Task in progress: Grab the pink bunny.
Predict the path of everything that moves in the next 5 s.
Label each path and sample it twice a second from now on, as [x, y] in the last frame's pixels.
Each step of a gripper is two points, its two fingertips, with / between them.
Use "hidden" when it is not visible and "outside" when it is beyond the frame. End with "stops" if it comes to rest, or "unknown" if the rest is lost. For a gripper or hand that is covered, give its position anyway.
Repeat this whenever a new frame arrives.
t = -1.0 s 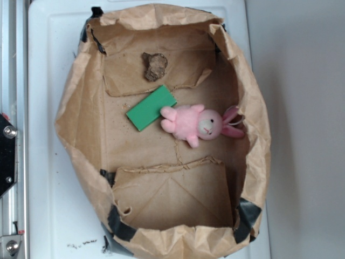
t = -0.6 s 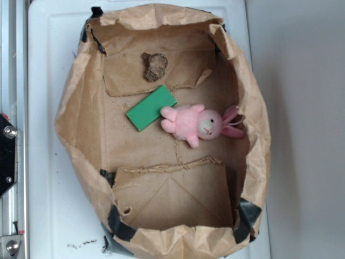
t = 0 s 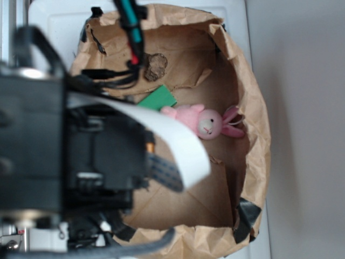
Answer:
pink plush bunny: [198, 124] hidden hidden hidden hidden hidden [198, 124] [195, 128] [195, 128] [203, 132] [209, 125]
green block: [151, 108] hidden hidden hidden hidden hidden hidden hidden hidden [139, 113] [139, 113]
black robot gripper: [100, 208]/[102, 105] [129, 194]/[132, 94] [159, 181]/[162, 84] [180, 178]/[184, 86] [201, 175]/[206, 89] [205, 167]/[209, 86] [191, 154]/[195, 84] [177, 149]/[184, 97] [175, 138]/[181, 111] [178, 133]/[186, 109] [178, 125]/[189, 101]

